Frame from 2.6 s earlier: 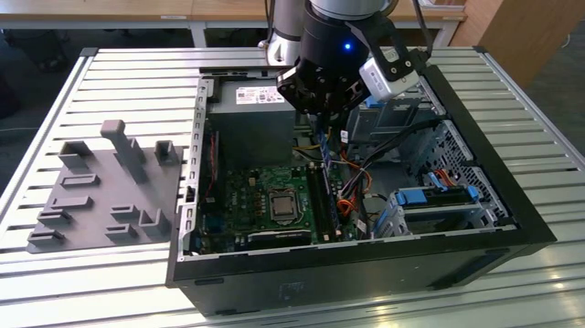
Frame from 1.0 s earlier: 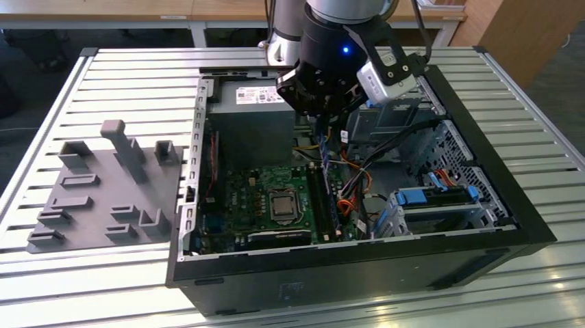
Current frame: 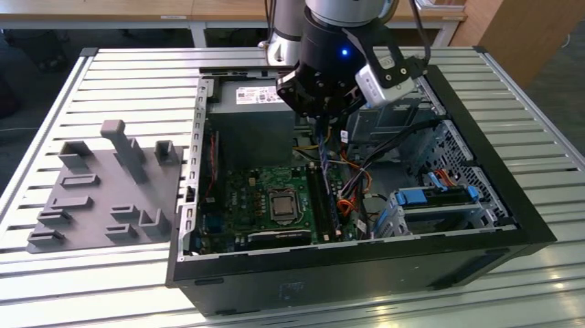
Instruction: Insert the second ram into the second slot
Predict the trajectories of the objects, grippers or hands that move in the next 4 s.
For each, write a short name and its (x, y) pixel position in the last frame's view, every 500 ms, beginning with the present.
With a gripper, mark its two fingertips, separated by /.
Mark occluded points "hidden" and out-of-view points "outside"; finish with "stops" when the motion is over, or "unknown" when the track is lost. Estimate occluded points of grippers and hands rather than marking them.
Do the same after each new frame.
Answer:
blue RAM stick: (322, 146) (321, 149) (321, 152) (321, 155) (320, 157) (320, 159) stops
gripper: (322, 133)/(320, 133) (322, 135)/(320, 135) (322, 137)/(319, 137) (321, 140)/(319, 140) (321, 141)/(318, 141) stops

